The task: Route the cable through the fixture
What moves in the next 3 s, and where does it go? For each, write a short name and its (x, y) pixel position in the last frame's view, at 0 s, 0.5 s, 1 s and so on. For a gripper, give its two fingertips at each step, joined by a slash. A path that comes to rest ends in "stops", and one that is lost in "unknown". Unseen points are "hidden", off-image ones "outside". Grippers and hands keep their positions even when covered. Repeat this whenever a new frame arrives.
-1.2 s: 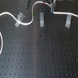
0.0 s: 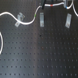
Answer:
white cable with colored bands: (36, 13) (35, 14) (35, 15) (36, 14) (36, 14) (36, 15) (36, 15)
robot gripper: (65, 8)/(67, 7) (59, 7)/(61, 6) (56, 6)/(58, 6) (62, 7)/(64, 6) (67, 6)/(69, 5) (68, 7)/(70, 7) (66, 9)/(68, 9)

